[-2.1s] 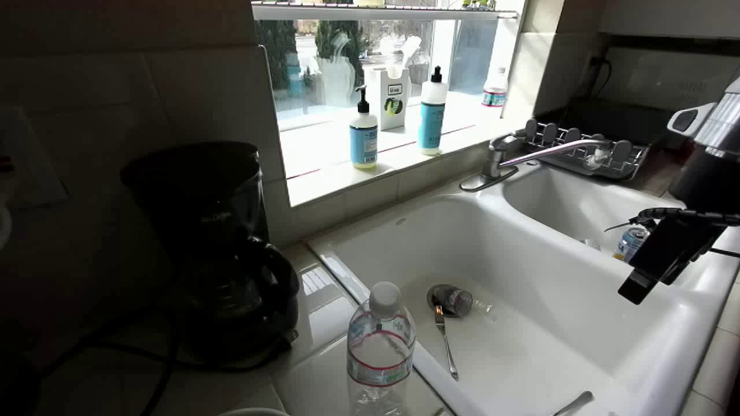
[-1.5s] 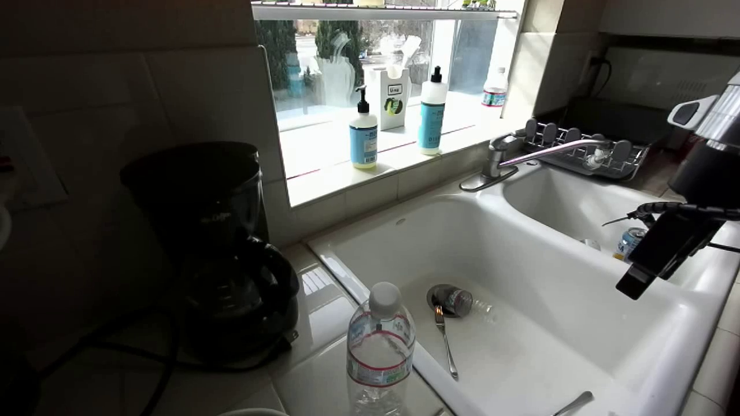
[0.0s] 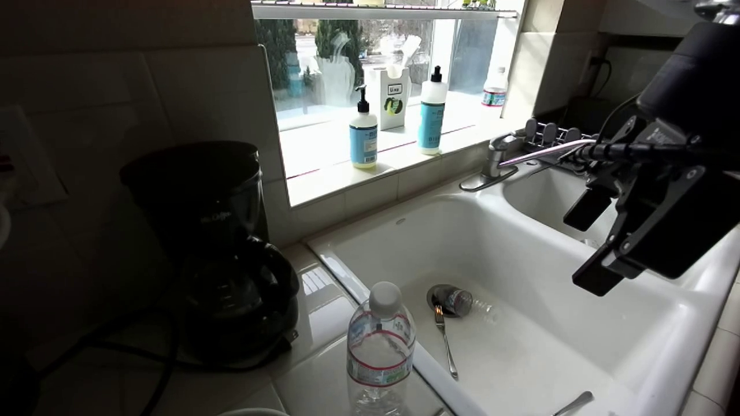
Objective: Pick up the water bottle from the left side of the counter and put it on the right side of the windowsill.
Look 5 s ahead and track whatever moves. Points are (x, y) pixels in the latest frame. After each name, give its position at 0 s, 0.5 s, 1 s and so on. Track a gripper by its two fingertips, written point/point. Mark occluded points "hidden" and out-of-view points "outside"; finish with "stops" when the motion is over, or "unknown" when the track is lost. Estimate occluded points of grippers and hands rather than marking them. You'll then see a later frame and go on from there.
clear plastic water bottle: (379, 369) (379, 369) (379, 369) (379, 369) (379, 369) (379, 369) (400, 341) (439, 288) (478, 235) (506, 192) (514, 164)
black robot gripper: (589, 285)/(575, 223) (529, 340)/(499, 246) (446, 342)/(434, 261) (408, 339)/(404, 268) (399, 331)/(397, 275) (392, 323)/(391, 283) (410, 291)/(410, 262) (450, 238)/(451, 216) (490, 185)/(492, 170) (514, 148)/(521, 143) (519, 122)/(533, 122)

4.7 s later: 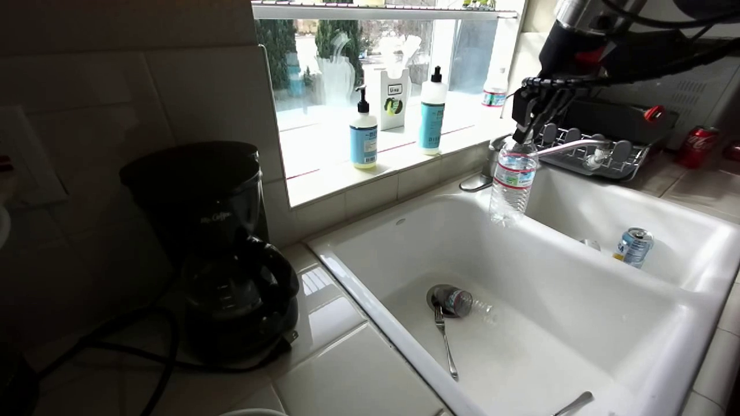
clear plastic water bottle: (513, 180) (514, 156) (513, 127) (511, 97) (507, 76) (498, 79) (491, 81) (480, 83) (472, 94) (470, 102) (468, 106)
black robot gripper: (518, 139)/(528, 139) (519, 114)/(536, 114) (519, 86)/(536, 87) (518, 58)/(536, 59) (516, 38)/(533, 40) (507, 41)/(522, 44) (501, 44)/(515, 47) (490, 49)/(503, 50) (482, 62)/(492, 62) (479, 72)/(490, 70) (476, 77)/(487, 75)

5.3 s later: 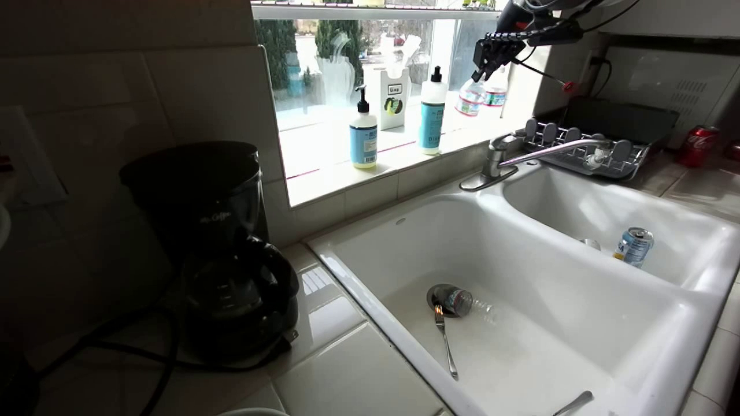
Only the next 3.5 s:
black robot gripper: (475, 80)/(486, 77) (476, 80)/(487, 77) (475, 79)/(485, 77) (473, 78)/(484, 75) (470, 78)/(480, 77) (463, 76)/(483, 74) (474, 65)/(499, 62) (494, 49)/(520, 47)

